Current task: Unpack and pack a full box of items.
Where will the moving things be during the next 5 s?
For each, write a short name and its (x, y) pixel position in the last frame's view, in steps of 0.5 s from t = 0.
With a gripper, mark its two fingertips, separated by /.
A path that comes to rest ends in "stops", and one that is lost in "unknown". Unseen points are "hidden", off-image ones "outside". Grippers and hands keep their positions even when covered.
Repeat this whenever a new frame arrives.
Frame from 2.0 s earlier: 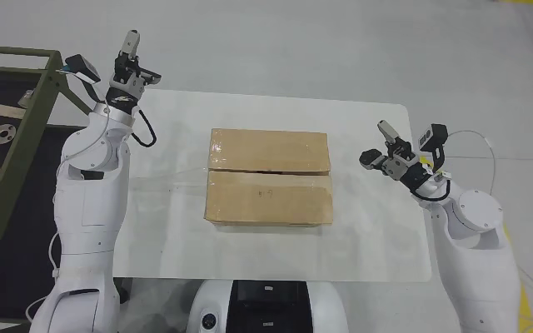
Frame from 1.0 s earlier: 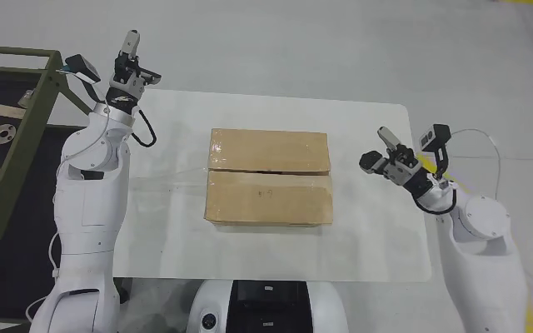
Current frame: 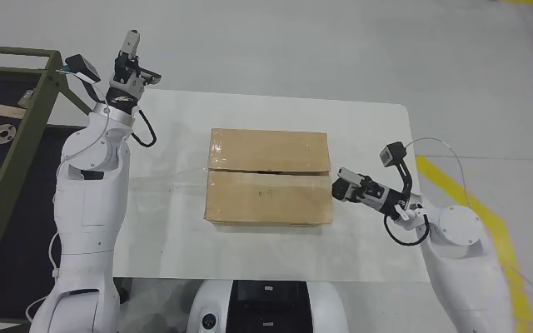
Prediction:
robot's right gripper: (341, 171)/(333, 185) (342, 166)/(333, 180) (338, 168)/(330, 183) (345, 173)/(331, 184) (344, 197)/(329, 199) (329, 233)/(319, 229) (320, 248)/(316, 246) (312, 252)/(314, 256) (304, 251)/(312, 259) (300, 246)/(311, 256) (297, 245)/(310, 255)

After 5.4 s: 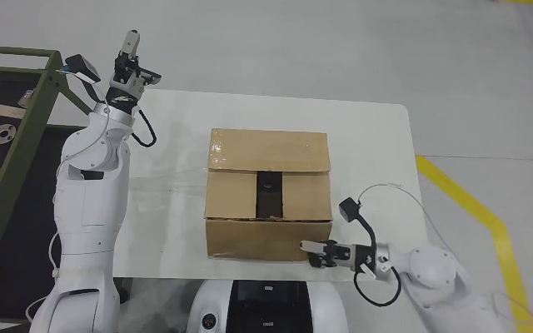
robot's left gripper: (152, 65)/(133, 32) (152, 65)/(133, 32) (152, 65)/(133, 32) (152, 65)/(133, 32) (152, 65)/(133, 32) (175, 83)/(150, 66) (193, 130)/(170, 123) (193, 131)/(170, 124) (213, 165)/(193, 165) (219, 194)/(202, 193) (218, 192)/(206, 183)
robot's right gripper: (301, 244)/(309, 253) (333, 207)/(329, 218) (375, 170)/(363, 187) (387, 158)/(372, 177) stops

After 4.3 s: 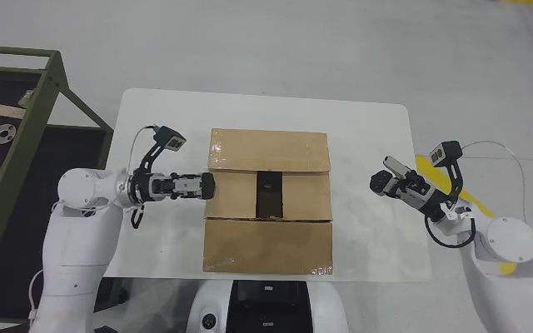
robot's left gripper: (219, 186)/(198, 185) (217, 195)/(204, 189) (219, 184)/(208, 173) (223, 169)/(209, 157) (226, 148)/(207, 136) (225, 125)/(204, 110) (229, 102)/(214, 83) (221, 93)/(215, 67) (221, 103)/(226, 80) (222, 114)/(232, 95) (209, 88)/(207, 65)

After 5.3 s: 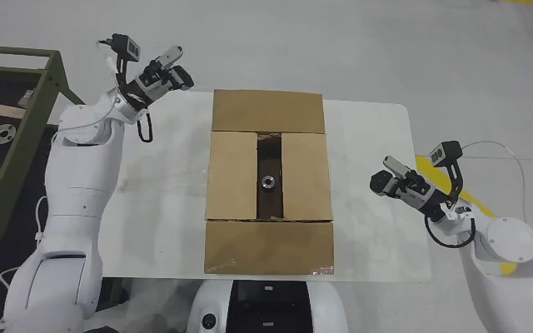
robot's left gripper: (192, 72)/(178, 49) (175, 102)/(150, 88) (159, 140)/(135, 135) (157, 142)/(133, 137) (157, 142)/(133, 137) (157, 142)/(133, 137) (157, 142)/(133, 137) (157, 142)/(133, 137) (170, 134)/(153, 125) (169, 125)/(152, 112) (163, 118)/(142, 103)
robot's right gripper: (387, 158)/(372, 177) (387, 158)/(372, 177) (387, 158)/(372, 177) (387, 158)/(372, 177) (354, 169)/(345, 186) (286, 188)/(293, 204) (254, 187)/(270, 201) (252, 186)/(268, 200) (245, 196)/(262, 208) (240, 194)/(253, 207) (237, 188)/(243, 201)

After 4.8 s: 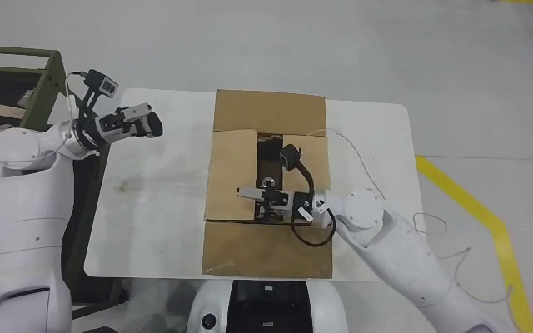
robot's left gripper: (165, 122)/(147, 108) (155, 106)/(130, 90) (152, 91)/(117, 73) (176, 111)/(149, 93) (176, 126)/(154, 107) (178, 146)/(168, 129) (191, 151)/(186, 136) (205, 155)/(204, 141) (198, 148)/(195, 135) (197, 139)/(191, 133) (232, 140)/(237, 135)
robot's right gripper: (239, 189)/(248, 203) (216, 203)/(225, 204) (177, 216)/(196, 210) (155, 226)/(181, 215) (169, 206)/(191, 199) (225, 190)/(237, 190) (255, 192)/(262, 190) (261, 196)/(266, 194) (265, 197)/(268, 195) (280, 205)/(279, 203) (292, 227)/(286, 222)

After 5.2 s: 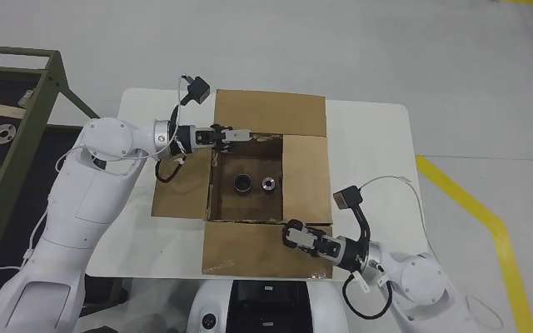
robot's left gripper: (240, 140)/(249, 136) (242, 139)/(251, 136) (262, 146)/(279, 147) (285, 160)/(311, 166) (280, 163)/(306, 166) (288, 153)/(310, 151) (299, 138)/(312, 137) (310, 137)/(322, 137) (283, 126)/(288, 127) (253, 126)/(246, 123) (211, 112)/(192, 107)
robot's right gripper: (290, 234)/(284, 230) (288, 233)/(282, 229) (284, 238)/(279, 231) (282, 249)/(278, 239) (279, 247)/(277, 238) (269, 250)/(271, 242) (265, 240)/(272, 236) (294, 214)/(296, 214) (330, 200)/(329, 200) (371, 183)/(362, 190) (365, 176)/(358, 189)

